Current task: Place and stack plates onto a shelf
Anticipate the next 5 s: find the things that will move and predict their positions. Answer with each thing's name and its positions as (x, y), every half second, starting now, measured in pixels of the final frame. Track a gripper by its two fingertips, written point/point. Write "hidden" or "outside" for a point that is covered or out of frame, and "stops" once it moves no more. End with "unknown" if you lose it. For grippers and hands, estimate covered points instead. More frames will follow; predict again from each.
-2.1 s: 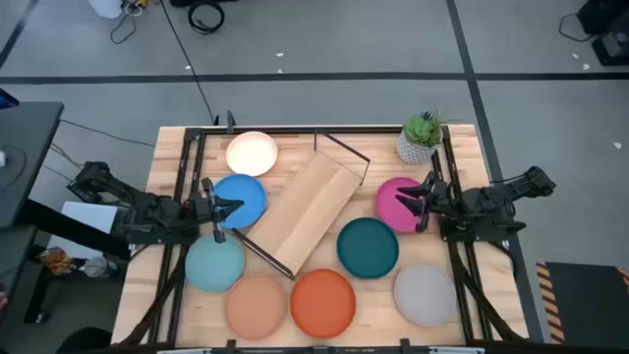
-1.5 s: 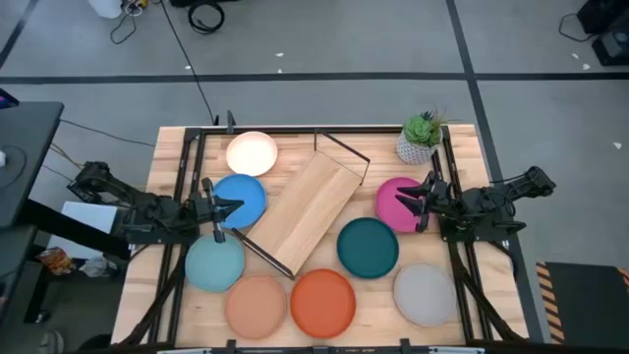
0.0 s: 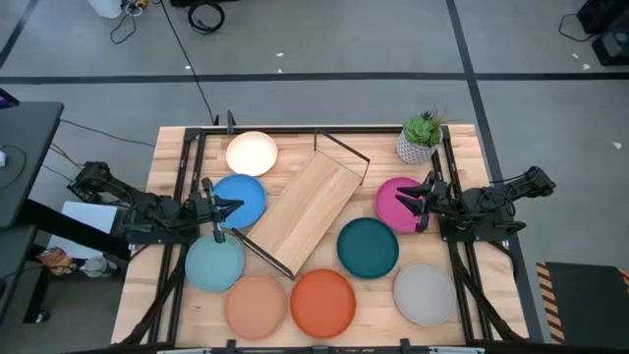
dark green plate: (368, 248) (368, 248) (368, 248) (368, 248) (368, 248) (368, 248) (368, 248) (369, 248) (366, 250) (352, 233) (331, 208)
robot's left gripper: (244, 202)/(244, 203) (244, 204)/(244, 205) (233, 231)/(232, 232) (225, 225)/(224, 226) stops
robot's right gripper: (395, 195)/(396, 189) (396, 192)/(398, 186) (402, 182)/(403, 176) (376, 204)/(377, 198) (369, 250)/(368, 244) (369, 285)/(366, 271) (380, 283)/(378, 272) (382, 279)/(381, 277) (380, 278)/(379, 277) (368, 260)/(367, 259) (345, 234)/(345, 234)

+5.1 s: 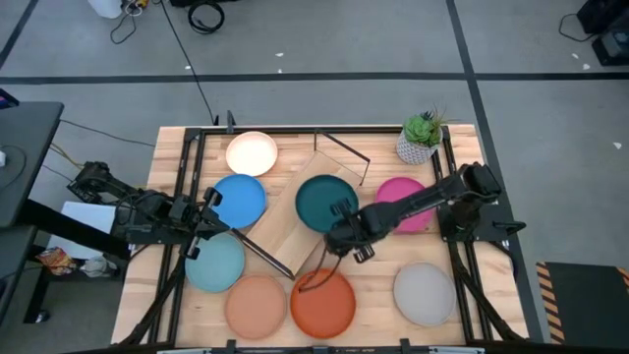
dark green plate: (326, 204) (327, 184) stops
magenta plate: (404, 205) (404, 205) (404, 205) (404, 205) (404, 205) (404, 203) (397, 207) (373, 212) (345, 198) (330, 182) (326, 179)
robot's right gripper: (343, 229)/(343, 228) (341, 210)/(341, 210) (344, 207)/(342, 203) (345, 207)/(343, 200) (366, 219)/(365, 212) (393, 230)/(395, 217) (394, 231)/(394, 228) (386, 238)/(385, 237) (354, 231)/(353, 231) (343, 203)/(343, 203) (341, 206)/(339, 201)

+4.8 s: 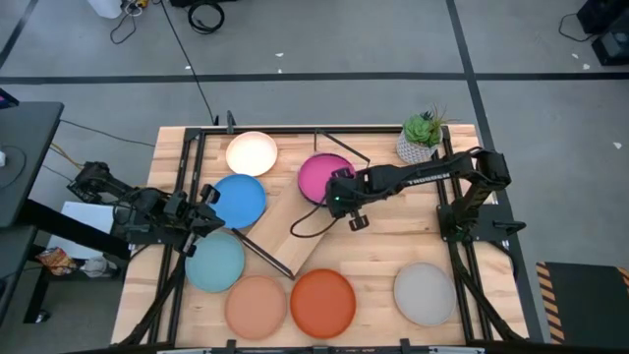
robot's left gripper: (224, 222)/(223, 223) (230, 205)/(230, 206) (231, 178)/(231, 179) (238, 164)/(239, 165) (253, 174)/(254, 175) (239, 176)/(245, 179) (222, 182)/(227, 185) (222, 178)/(227, 182) (221, 176)/(227, 180) (223, 181)/(227, 184) (223, 183)/(223, 183)
robot's right gripper: (339, 205)/(339, 203) (341, 205)/(339, 199) (356, 211)/(356, 205) (357, 229)/(356, 223) (358, 244)/(357, 237) (361, 251)/(359, 245) (359, 256)/(358, 250) (359, 256)/(357, 250) (362, 266)/(360, 260) stops

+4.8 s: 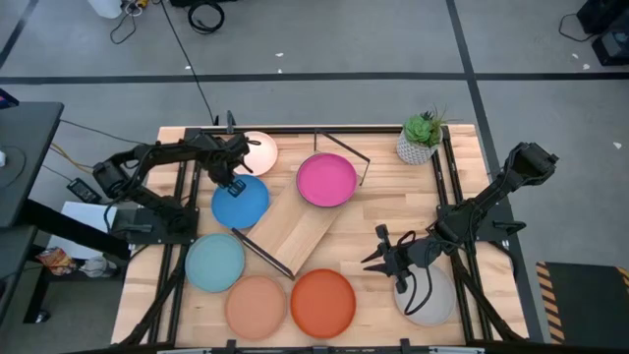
blue plate: (240, 202) (243, 188) (269, 185) (295, 183) (321, 180) (324, 179) stops
robot's left gripper: (225, 183)/(225, 183) (223, 166)/(223, 166) (255, 144)/(255, 144) (287, 169)/(288, 170) (297, 168)/(297, 168) (298, 162)/(304, 165) (266, 162)/(272, 167) (255, 165)/(260, 172) (253, 175)/(256, 182) (250, 178)/(250, 182) (246, 183)/(246, 184)

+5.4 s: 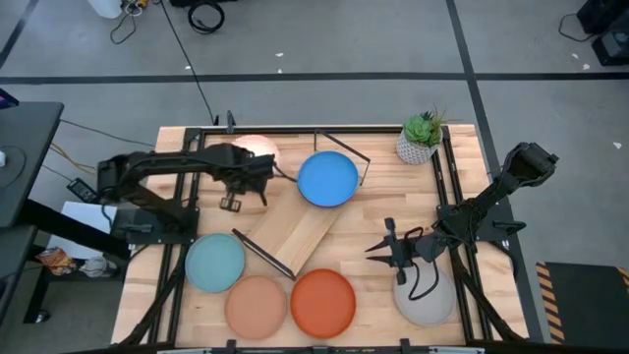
cream plate: (254, 158) (275, 189) (289, 218) stops
robot's left gripper: (243, 185)/(243, 186) (252, 204)/(252, 204) (260, 224)/(259, 225) (255, 216)/(254, 216) (262, 213)/(259, 213) (268, 204)/(262, 207) (268, 180)/(267, 187) (231, 223)/(233, 228) (224, 273)/(225, 275) (214, 286)/(216, 292) (213, 288)/(214, 297)
robot's right gripper: (366, 257)/(365, 251) (360, 245)/(360, 239) (357, 240)/(357, 234) (356, 235)/(356, 230) (356, 235)/(356, 229) (356, 237)/(356, 232) (335, 240)/(334, 234) (334, 239)/(333, 233) (348, 256)/(347, 250) stops

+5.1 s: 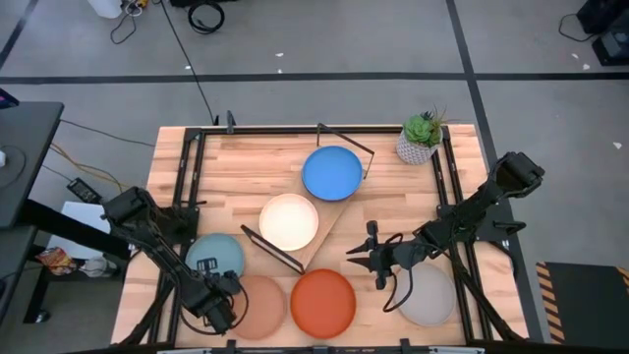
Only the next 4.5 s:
light teal plate: (214, 263) (239, 239) (263, 215) (288, 192) (283, 200) (285, 213) (288, 220) stops
robot's left gripper: (213, 288)/(214, 297) (211, 290)/(211, 290) (241, 292)/(241, 293) (289, 224)/(289, 226) (299, 215)/(299, 216) (299, 236)/(299, 236) (298, 241)/(299, 243) (314, 231)/(316, 239) (316, 297)/(313, 307) (277, 307)/(277, 317)

